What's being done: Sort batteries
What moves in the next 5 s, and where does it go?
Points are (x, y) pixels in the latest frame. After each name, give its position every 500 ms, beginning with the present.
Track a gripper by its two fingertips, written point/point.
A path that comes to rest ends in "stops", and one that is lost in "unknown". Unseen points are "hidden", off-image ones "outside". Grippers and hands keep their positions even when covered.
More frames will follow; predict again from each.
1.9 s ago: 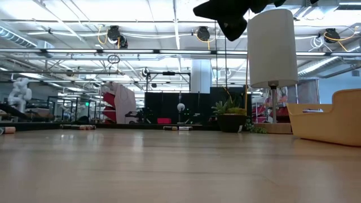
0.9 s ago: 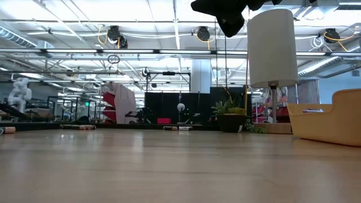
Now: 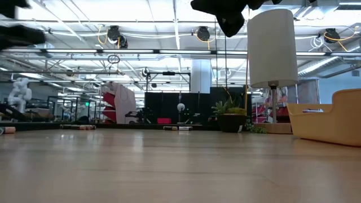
black and copper battery: hidden (45, 135) (68, 135) (159, 53) (294, 14) hidden hidden hidden hidden hidden hidden
robot's left gripper: outside (58, 127)/(35, 132) (68, 148)/(61, 149) (158, 75)/(154, 74) outside outside outside outside (95, 71)/(57, 67) outside outside
robot's right gripper: outside/(193, 4) (205, 8)/(201, 21) (207, 11)/(203, 25) (258, 7)/(255, 21) (273, 6)/(274, 16) outside/(286, 8) outside/(288, 9) outside/(288, 9) outside/(286, 10) outside/(286, 6) outside/(286, 3)

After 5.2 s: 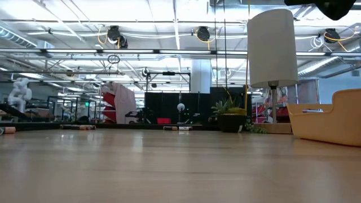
robot's left gripper: outside outside outside outside outside outside (296, 82)/(302, 82) (208, 35)/(212, 30) (158, 52)/(154, 59) (94, 43)/(92, 45) (15, 60)/(7, 57)
robot's right gripper: outside/(286, 2) outside/(286, 1) outside/(284, 1) outside/(282, 3) outside/(283, 5) (278, 8)/(277, 17) (276, 10)/(279, 18) (274, 6)/(277, 15) (267, 13)/(272, 21) (243, 18)/(247, 24) (213, 32)/(217, 37)

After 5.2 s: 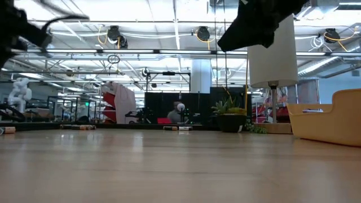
black and silver battery: (1, 131) (1, 131) (1, 131) (1, 132) (20, 128) (37, 103) (134, 12) (276, 29) hidden hidden hidden
robot's left gripper: outside outside outside outside (13, 132)/(10, 134) (41, 103)/(38, 103) (146, 4)/outside (278, 15)/(279, 9) outside outside outside
robot's right gripper: (218, 44)/(222, 48) (220, 41)/(223, 47) (220, 40)/(224, 46) (221, 40)/(224, 46) (222, 38)/(225, 45) (223, 36)/(226, 43) (235, 20)/(237, 29) outside outside outside outside

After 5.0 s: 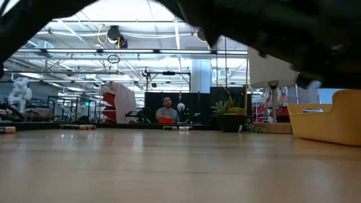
black and copper battery: hidden hidden hidden hidden hidden (3, 76) (48, 60) (121, 33) (164, 16) (161, 16) (164, 18)
robot's left gripper: outside (195, 106)/(180, 111) (5, 103)/outside outside outside outside (98, 38)/(97, 36) (168, 19)/(168, 16) (170, 31)/(168, 29) (164, 13)/(162, 10) (167, 8)/(165, 5)
robot's right gripper: outside outside outside outside outside outside (261, 4)/(263, 13) (230, 51)/(234, 55) (191, 53)/(195, 57) (182, 42)/(186, 48) (166, 24)/(170, 34)

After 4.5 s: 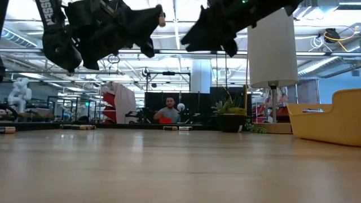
black and copper battery: (161, 16) (164, 18) (167, 20) (170, 22) (172, 29) (211, 48) (293, 81) (316, 98) hidden hidden hidden
robot's left gripper: (164, 13)/(162, 10) (167, 8)/(165, 5) (171, 14)/(169, 11) (173, 20)/(172, 18) (175, 28)/(173, 23) (177, 41)/(175, 36) (176, 59)/(175, 56) (176, 59)/(175, 56) (176, 60)/(175, 56) (152, 83)/(151, 80) (45, 109)/(46, 111)
robot's right gripper: (182, 42)/(186, 48) (166, 24)/(170, 34) (164, 23)/(171, 39) (165, 26)/(170, 36) (168, 32)/(169, 34) (192, 35)/(193, 36) (309, 92)/(311, 92) (329, 102)/(330, 102) (331, 110)/(333, 108) (290, 95)/(293, 93) (217, 54)/(218, 57)

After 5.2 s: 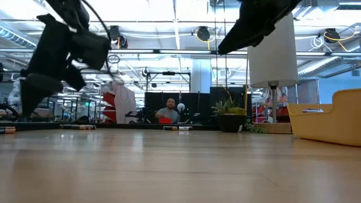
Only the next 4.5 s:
black and copper battery: (5, 130) (5, 130) (3, 131) (3, 131) (94, 100) hidden (160, 1) (173, 4) (178, 5) (180, 7)
robot's left gripper: (21, 113)/(22, 116) (3, 124)/(1, 128) outside (8, 135)/(7, 136) (101, 100)/(101, 99) outside outside outside outside (180, 3)/outside
robot's right gripper: (220, 48)/(219, 52) (227, 38)/(225, 44) (228, 39)/(226, 45) (227, 39)/(226, 45) (225, 40)/(224, 46) (198, 17)/(199, 26) outside/(179, 12) outside/(176, 14) outside/(177, 20) (174, 6)/(176, 18)

